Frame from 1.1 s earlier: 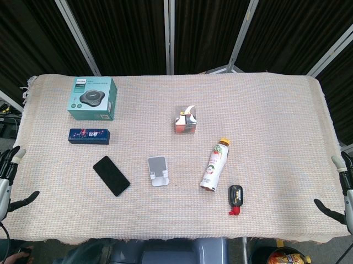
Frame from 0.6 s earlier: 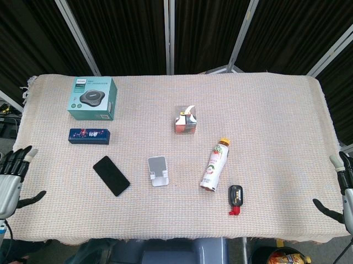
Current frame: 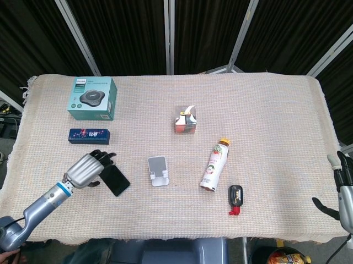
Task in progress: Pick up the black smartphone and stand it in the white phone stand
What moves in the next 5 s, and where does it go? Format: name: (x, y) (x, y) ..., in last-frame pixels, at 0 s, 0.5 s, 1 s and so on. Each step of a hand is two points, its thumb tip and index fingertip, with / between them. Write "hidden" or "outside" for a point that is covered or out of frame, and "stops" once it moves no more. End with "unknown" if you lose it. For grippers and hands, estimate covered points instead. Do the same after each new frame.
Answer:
black smartphone: (111, 176) (111, 176) (112, 175) (113, 172) (115, 160) (140, 147) (152, 154) (156, 158) stops
left robot hand: (99, 183)/(114, 163) (104, 188)/(124, 170) (105, 187)/(126, 171) (106, 184)/(125, 169) (109, 171)/(129, 162) (131, 156)/(154, 156) (141, 161)/(165, 161) (145, 163)/(169, 163) (145, 164)/(171, 166) (145, 164)/(180, 172) (139, 160)/(174, 149)
right robot hand: (313, 199)/(329, 156) (316, 197)/(333, 155) (318, 197)/(334, 154) (318, 197)/(335, 154) (320, 198)/(340, 154) (327, 198)/(348, 152) (329, 197)/(350, 153) stops

